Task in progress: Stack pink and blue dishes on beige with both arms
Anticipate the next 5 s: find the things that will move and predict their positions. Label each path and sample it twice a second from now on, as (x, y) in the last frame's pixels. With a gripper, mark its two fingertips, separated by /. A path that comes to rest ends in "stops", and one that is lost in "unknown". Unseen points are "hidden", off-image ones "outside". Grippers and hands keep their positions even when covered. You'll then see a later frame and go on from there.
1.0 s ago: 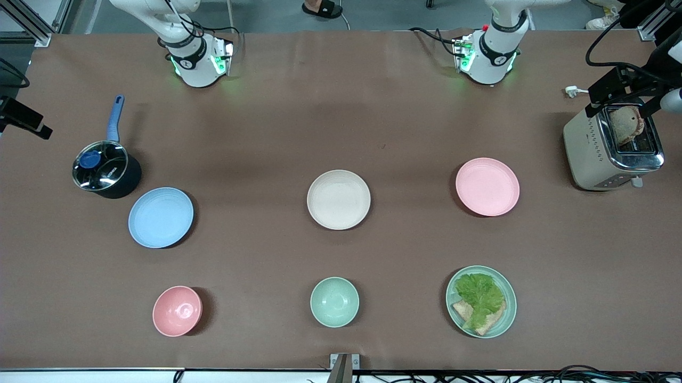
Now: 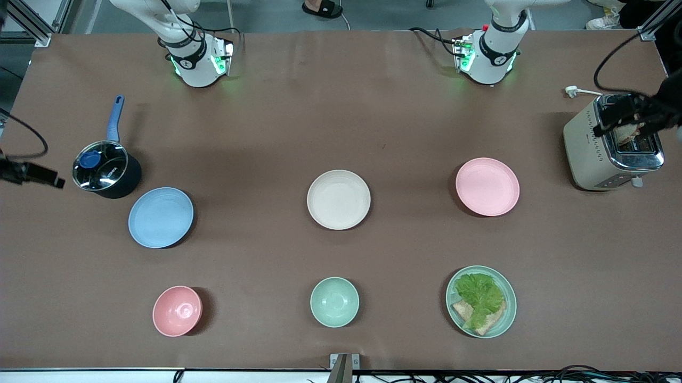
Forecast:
blue plate: (161, 217) (161, 217) (161, 217) (161, 217) (162, 218) (146, 213) (127, 201) (185, 191) (244, 181) (298, 173) (328, 177)
pink plate: (487, 186) (487, 186) (487, 186) (487, 186) (487, 186) (483, 185) (425, 179) (394, 186) (364, 192) (339, 198) (339, 198)
robot's left gripper: (596, 133)/(638, 133) (553, 177)/(585, 180) (522, 197)/(548, 200) (509, 195)/(528, 197) (508, 192)/(514, 193) (515, 186)/(517, 186) (451, 180)/(453, 181) (390, 183)/(392, 183) (368, 187)/(370, 187) (373, 194)/(393, 192) (448, 200)/(484, 199)
robot's right gripper: (24, 179)/(62, 183) (66, 217)/(96, 217) (107, 221)/(129, 219) (126, 216)/(139, 215) (135, 217)/(137, 217) (115, 214)/(115, 213) (89, 195)/(90, 195) (167, 175)/(168, 175) (229, 168)/(230, 168) (265, 165)/(266, 166) (300, 168)/(301, 168)

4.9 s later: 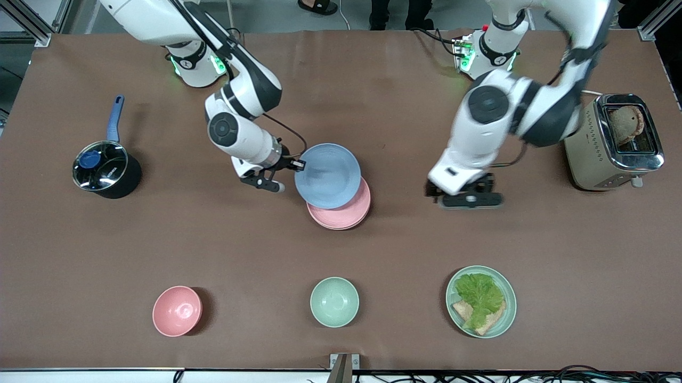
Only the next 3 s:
blue plate: (327, 176) (334, 187) (338, 195) stops
robot's left gripper: (435, 200)/(470, 199) (522, 181)/(565, 183) (600, 134)/(651, 136) (625, 124)/(677, 123) (629, 123)/(680, 122) (617, 124)/(667, 124) (614, 125)/(663, 124)
robot's right gripper: (297, 168)/(297, 168) (305, 178)/(306, 178) (306, 184)/(308, 185) (288, 181)/(307, 187) (152, 177)/(187, 190) (22, 158)/(64, 169) outside/(43, 147)

